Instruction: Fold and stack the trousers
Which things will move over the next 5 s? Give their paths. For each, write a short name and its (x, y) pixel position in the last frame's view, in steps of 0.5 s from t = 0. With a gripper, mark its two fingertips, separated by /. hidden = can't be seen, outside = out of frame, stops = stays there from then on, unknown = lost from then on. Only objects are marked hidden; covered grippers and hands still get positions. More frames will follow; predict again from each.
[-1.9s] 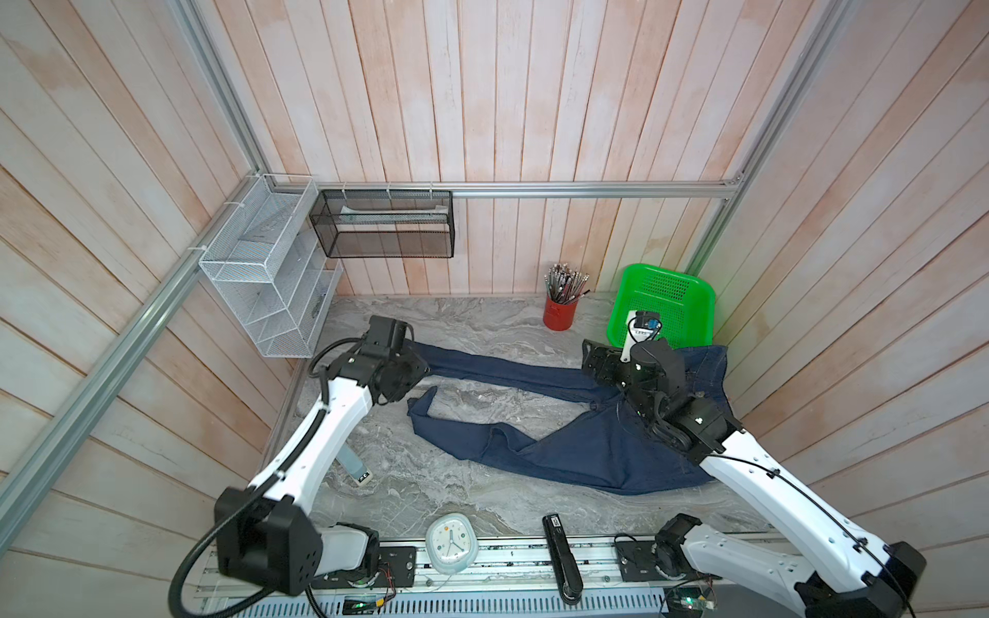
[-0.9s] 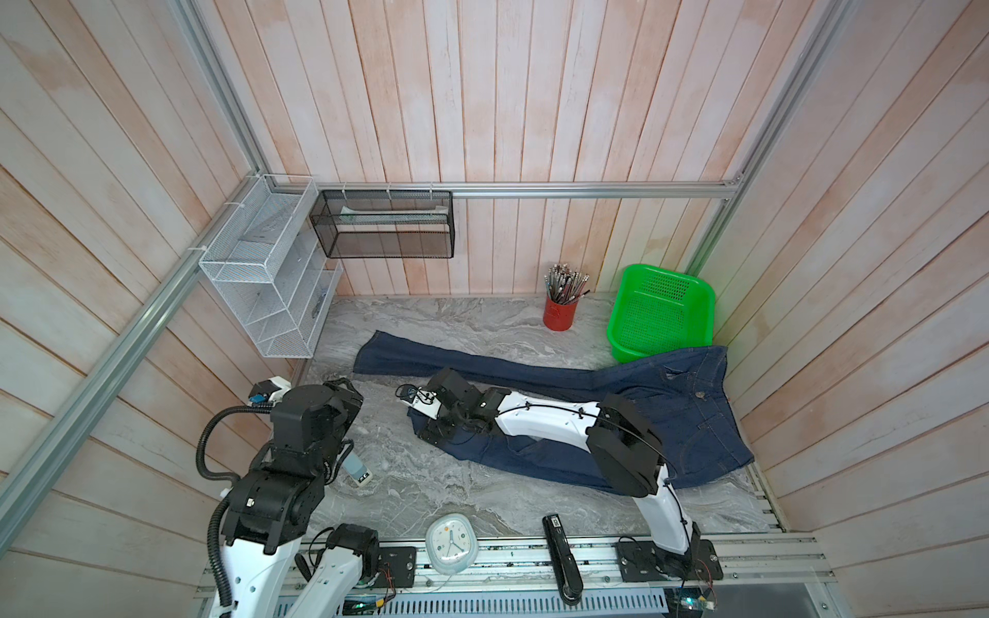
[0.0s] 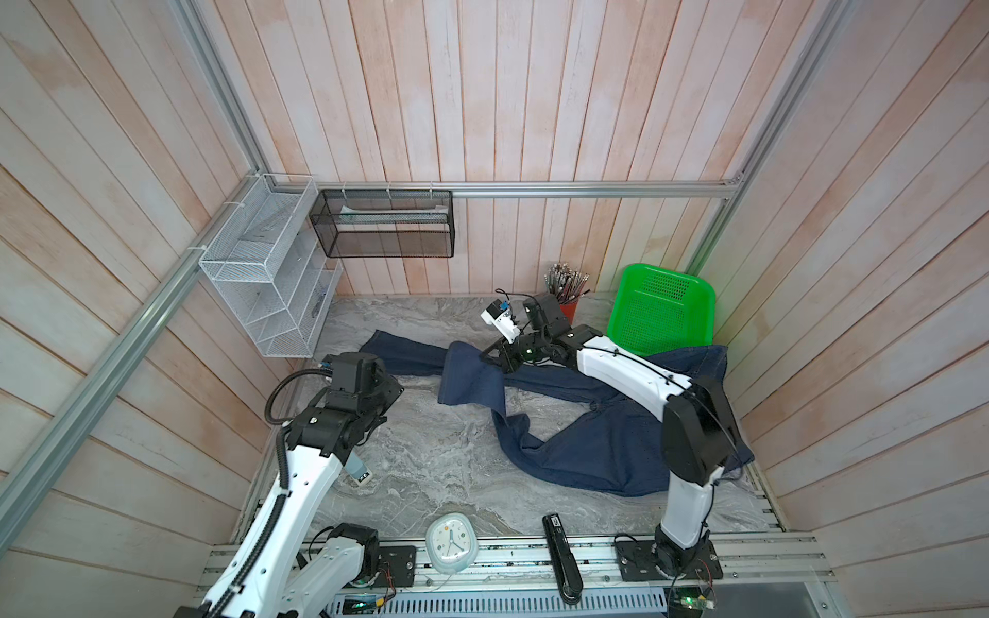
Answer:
robot's left gripper: (379, 398)/(395, 380) (410, 399)/(426, 384) (384, 387)/(399, 369) (366, 394)/(381, 374) (368, 394)/(383, 374) (356, 391)/(372, 370) (378, 386)/(395, 368) (418, 379)/(437, 367) (435, 366)/(455, 361) (438, 370)/(455, 367) (437, 381)/(437, 381)
robot's right gripper: (478, 360)/(478, 360) (507, 374)/(520, 367) (462, 389)/(477, 373) (469, 403)/(482, 388) (484, 394)/(484, 394) (448, 383)/(448, 383) (481, 386)/(481, 386) (495, 380)/(507, 373) (518, 349)/(534, 342) (541, 334)/(558, 329) (547, 332)/(564, 328)

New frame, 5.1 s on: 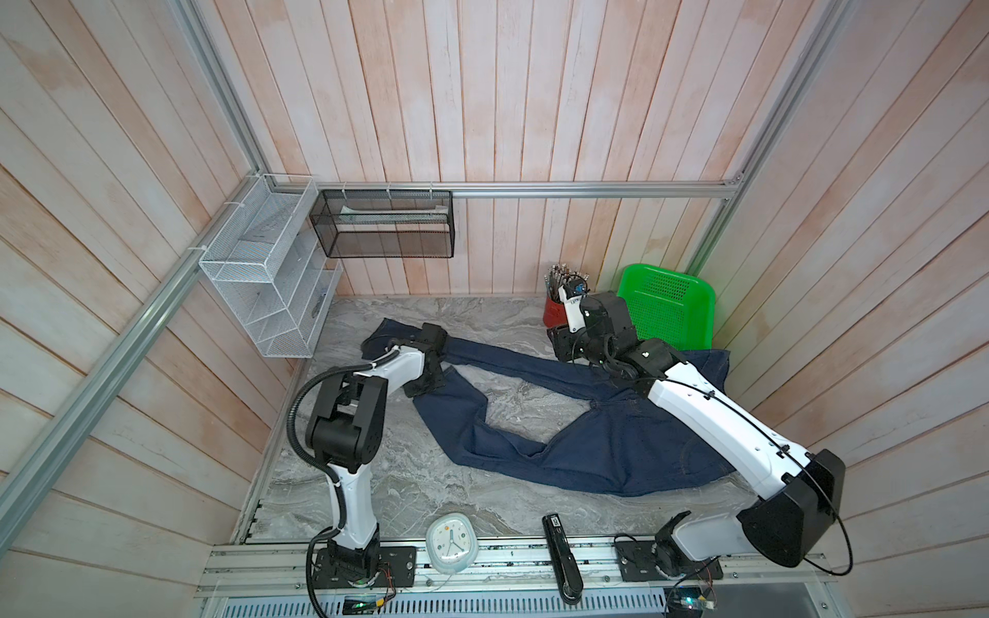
dark blue trousers: (598, 416) (578, 419) (573, 419) (573, 419) (573, 419) (565, 421) (555, 423) (553, 423) (553, 423) (552, 419) (549, 408)
robot's left gripper: (422, 389)/(423, 388) (338, 418)/(340, 415) (361, 394)/(375, 376) (372, 342)/(386, 331) (377, 344)/(387, 339) (356, 366)/(365, 363) (344, 380)/(355, 378) stops
robot's right gripper: (548, 331)/(565, 327) (566, 327)/(584, 325) (612, 349)/(630, 355) (599, 358)/(615, 363) (593, 359)/(609, 364) (592, 361)/(607, 365) (586, 352)/(605, 354) (579, 368)/(600, 363) (572, 379)/(587, 369) (580, 369)/(580, 369) (583, 328)/(583, 328)

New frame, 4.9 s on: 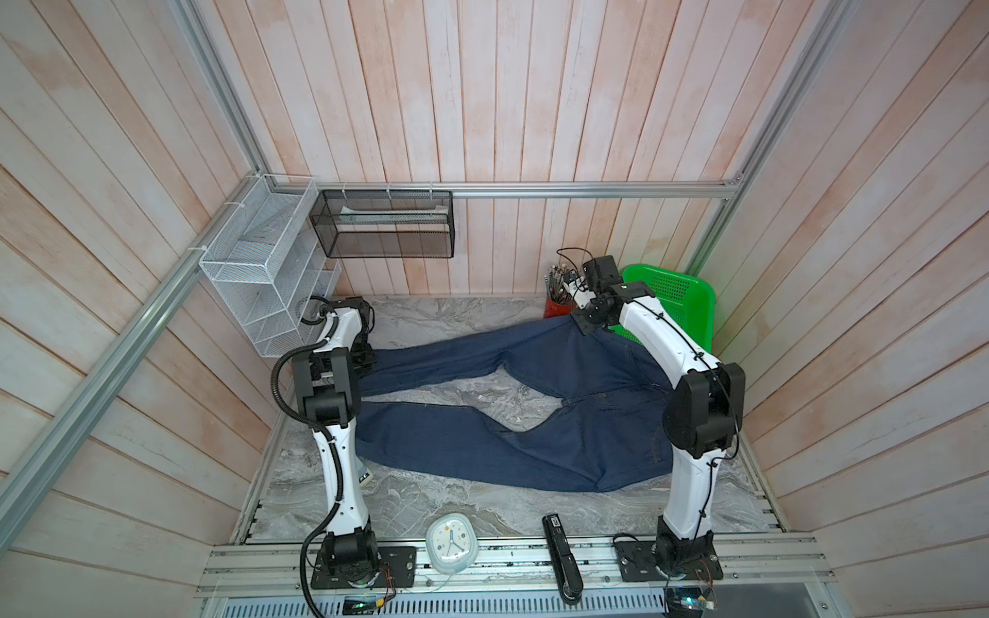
robot's left gripper: (347, 381)/(358, 378) (346, 380)/(358, 377) (339, 365)/(351, 363) (338, 366)/(350, 363) (338, 366)/(350, 363) (339, 365)/(351, 362) (339, 366)/(351, 363) (339, 366)/(355, 362) (349, 352)/(368, 347) stops
robot's right gripper: (583, 319)/(583, 319) (584, 342)/(595, 335) (566, 354)/(580, 347) (545, 405)/(555, 402) (560, 425)/(570, 422) (545, 382)/(559, 379) (556, 414)/(569, 412) (607, 355)/(626, 362) (673, 400)/(687, 424) (676, 409)/(680, 432) (674, 409)/(674, 419)

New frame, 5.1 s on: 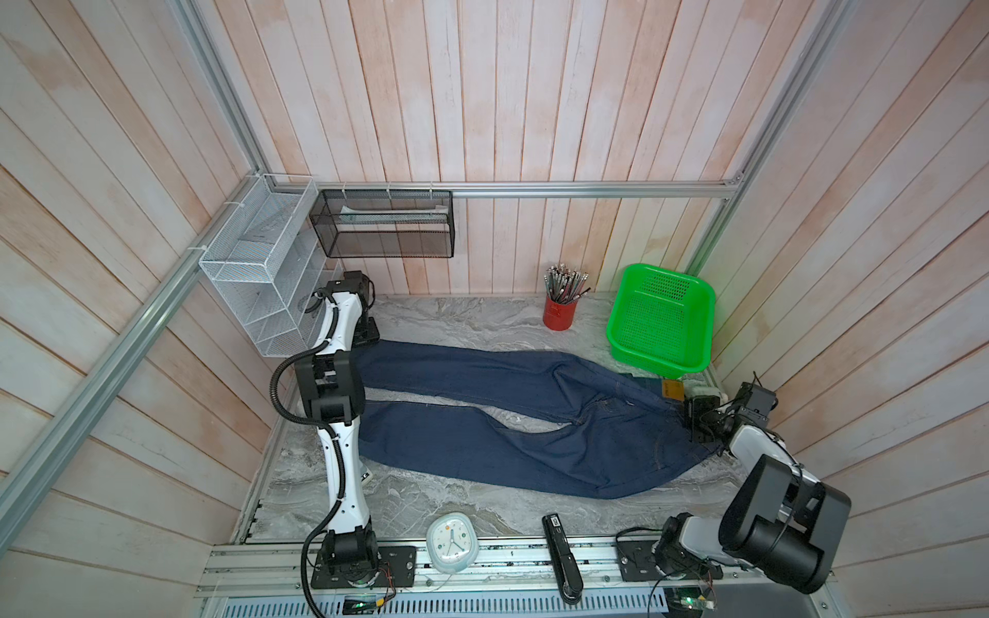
robot's left gripper: (348, 352)/(367, 348) (347, 352)/(366, 348) (345, 350)/(364, 343) (389, 380)/(405, 371) (386, 443)/(400, 435) (356, 462)/(372, 447) (358, 354)/(377, 339) (361, 327)/(381, 320) (346, 340)/(366, 332) (352, 349)/(370, 340) (354, 349)/(367, 343)
robot's right gripper: (676, 407)/(676, 408) (705, 337)/(705, 337) (694, 343)/(694, 343) (697, 339)/(697, 339) (698, 333)/(698, 333) (705, 333)/(705, 333) (693, 330)/(693, 330) (691, 327)/(691, 327) (687, 325)/(687, 325) stops

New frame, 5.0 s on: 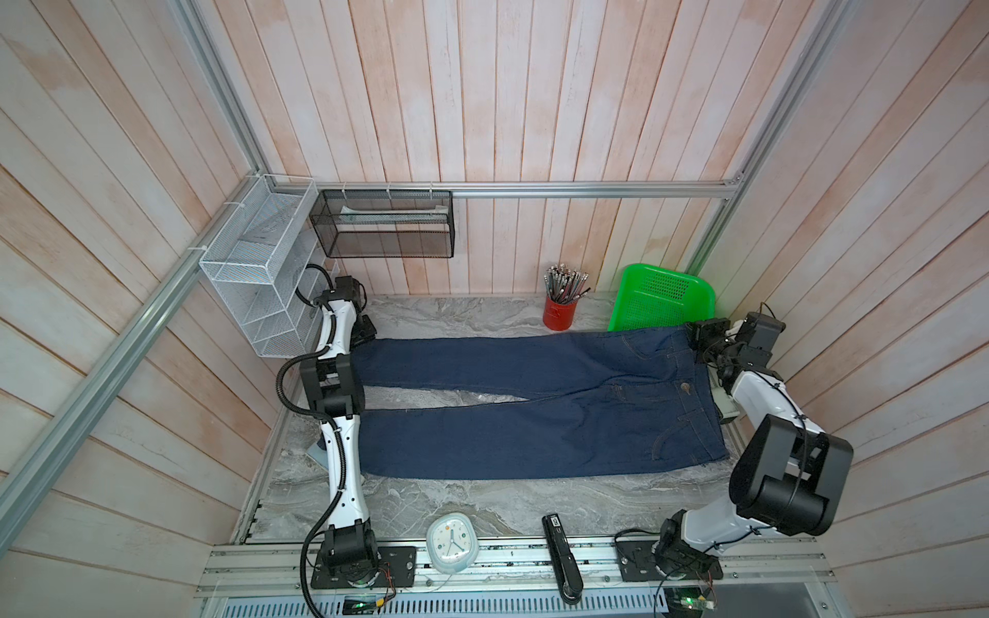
dark blue trousers: (549, 403) (549, 403) (549, 403) (549, 403) (549, 403) (539, 400) (531, 405) (522, 415) (525, 411) (516, 430) (521, 433)
robot's left gripper: (354, 349)/(367, 343) (352, 345)/(370, 336) (348, 345)/(367, 337) (355, 344)/(365, 341) (361, 340)/(362, 340) (348, 316)/(349, 316) (335, 344)/(336, 343) (314, 365)/(315, 365) (318, 351)/(319, 350) (310, 384)/(311, 383) (308, 397)/(309, 396)
robot's right gripper: (685, 323)/(685, 323) (686, 321)/(686, 321) (686, 321)/(686, 321) (686, 321)/(686, 321) (686, 320)/(686, 320) (705, 317)/(705, 317) (711, 362)/(711, 362) (724, 387)/(724, 387) (731, 362)/(731, 362) (720, 403)/(720, 403) (721, 421)/(721, 421)

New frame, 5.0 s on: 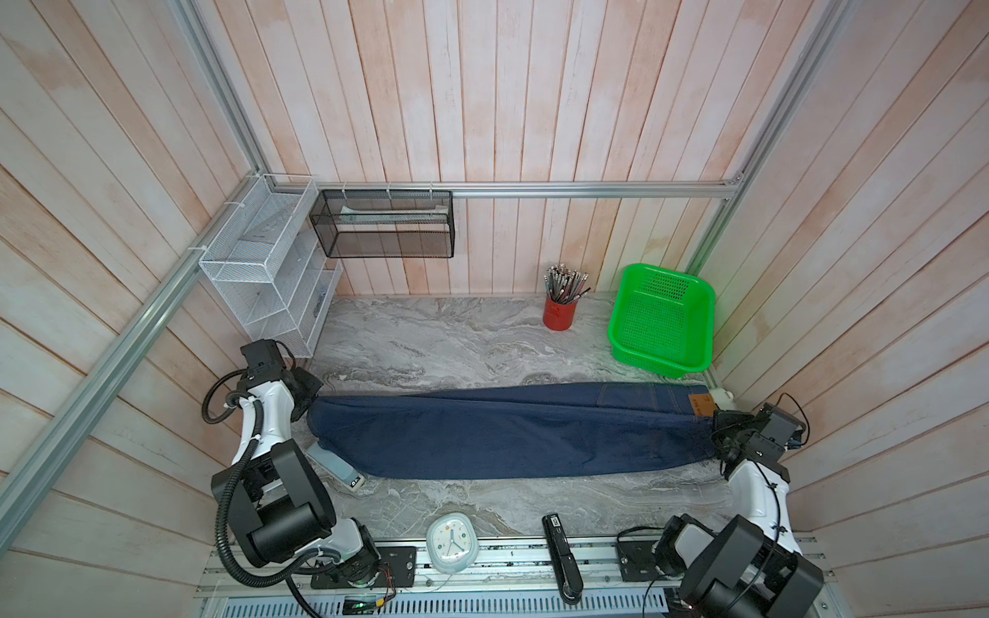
robot's left gripper: (308, 397)/(309, 396) (307, 411)/(308, 410) (299, 416)/(300, 415) (294, 426)/(300, 417) (285, 429)/(296, 410) (356, 371)/(366, 361) (416, 424)/(430, 410) (430, 424)/(439, 412) (437, 449)/(444, 441) (410, 430)/(423, 414) (356, 435)/(369, 416)
robot's right gripper: (721, 421)/(721, 421) (722, 430)/(722, 430) (724, 435)/(724, 435) (726, 445)/(726, 445) (720, 423)/(724, 451) (648, 382)/(655, 401) (543, 413)/(556, 432) (545, 432)/(553, 443) (557, 461)/(564, 471) (546, 420)/(557, 430) (528, 421)/(540, 428)

